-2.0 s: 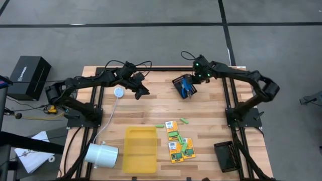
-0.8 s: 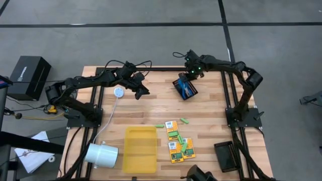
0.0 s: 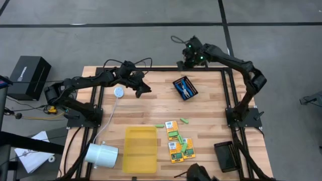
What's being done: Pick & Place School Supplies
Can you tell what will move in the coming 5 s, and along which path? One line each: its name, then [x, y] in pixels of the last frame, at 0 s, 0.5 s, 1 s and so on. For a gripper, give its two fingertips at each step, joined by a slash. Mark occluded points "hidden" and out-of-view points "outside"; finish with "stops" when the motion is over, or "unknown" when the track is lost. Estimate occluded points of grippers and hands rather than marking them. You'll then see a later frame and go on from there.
robot's left gripper: [151, 89]/[152, 91] [151, 75]/[149, 77] [153, 89]/[151, 91] [166, 95]/[165, 98] [166, 92]/[166, 95] [167, 93]/[167, 96] [164, 95]/[164, 98] [160, 93]/[161, 96] stops
robot's right gripper: [177, 70]/[180, 69] [181, 91]/[183, 88] [189, 123]/[192, 120] [191, 118]/[193, 115] [188, 106]/[190, 102] [187, 116]/[189, 112] [182, 121]/[185, 119] [184, 121]/[186, 118] [183, 120]/[185, 118] [182, 122]/[184, 121] [184, 117]/[185, 117]

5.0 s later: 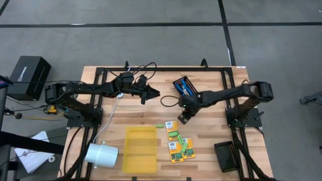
robot's left gripper: [160, 93]/[160, 95] [160, 92]/[160, 95] [160, 92]/[160, 94] [160, 91]/[161, 94] [161, 91]/[161, 94] [161, 91]/[161, 94] [161, 91]/[161, 94] [160, 88]/[160, 90] [159, 86]/[160, 88] [159, 87]/[160, 90] [159, 89]/[159, 91]
robot's right gripper: [184, 117]/[184, 117] [206, 129]/[207, 128] [225, 148]/[225, 147] [224, 163]/[225, 162] [224, 163]/[224, 162] [223, 162]/[227, 160] [223, 156]/[229, 152] [211, 130]/[215, 128] [189, 129]/[194, 127] [180, 135]/[184, 131] [180, 135]/[185, 132]

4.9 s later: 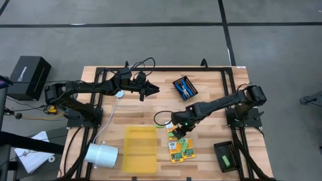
robot's right gripper: [180, 135]/[185, 132] [178, 135]/[183, 132] [178, 138]/[183, 135] [178, 138]/[183, 135] [178, 140]/[183, 137] [177, 140]/[182, 137] [179, 138]/[180, 137] [176, 134]/[177, 133] [180, 139]/[182, 135] [183, 142]/[184, 138] [180, 142]/[182, 138]

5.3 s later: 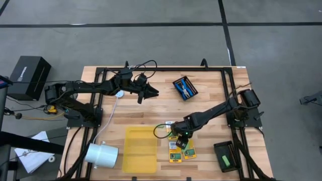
robot's left gripper: [159, 92]/[159, 95] [159, 92]/[159, 95] [158, 89]/[158, 91] [158, 88]/[158, 90] [158, 88]/[158, 90] [158, 87]/[158, 90] [157, 86]/[157, 88] [156, 83]/[157, 86] [148, 73]/[148, 75] [147, 76]/[147, 79] [147, 78]/[147, 80]
robot's right gripper: [182, 142]/[183, 138] [181, 142]/[183, 139] [181, 139]/[181, 139] [179, 132]/[179, 132] [189, 131]/[189, 131] [184, 130]/[187, 128] [182, 130]/[185, 127] [182, 125]/[184, 123] [174, 113]/[175, 111] [168, 133]/[169, 133] [157, 139]/[157, 139]

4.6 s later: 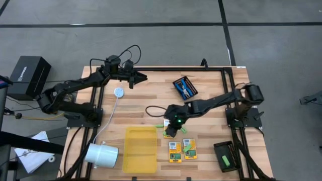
robot's left gripper: [147, 77]/[147, 79] [147, 78]/[147, 80] [147, 79]/[147, 81] [150, 94]/[150, 97] [158, 111]/[158, 114] [160, 122]/[160, 126] [158, 121]/[157, 125] [155, 90]/[156, 93] [138, 66]/[140, 70] [136, 69]/[138, 72] [137, 70]/[138, 73]
robot's right gripper: [166, 134]/[166, 134] [155, 140]/[155, 140] [149, 131]/[149, 131] [156, 106]/[156, 106] [179, 71]/[180, 69] [189, 69]/[189, 67] [190, 72]/[190, 69] [181, 105]/[181, 102] [164, 120]/[164, 118] [158, 125]/[158, 122] [161, 127]/[161, 124]

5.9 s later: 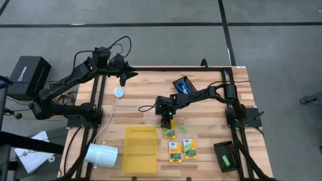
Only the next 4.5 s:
robot's left gripper: [137, 70]/[138, 74] [137, 70]/[138, 74] [137, 78]/[138, 81] [141, 72]/[142, 75] [142, 71]/[142, 75] [142, 74]/[143, 78] [152, 90]/[152, 94] [163, 117]/[162, 119] [175, 116]/[174, 119] [180, 119]/[180, 120]
robot's right gripper: [161, 127]/[161, 124] [160, 125]/[161, 122] [161, 130]/[161, 128] [165, 117]/[166, 115] [174, 126]/[176, 124] [179, 130]/[181, 127] [183, 136]/[185, 134] [190, 104]/[193, 103] [194, 97]/[196, 95] [194, 97]/[196, 95]

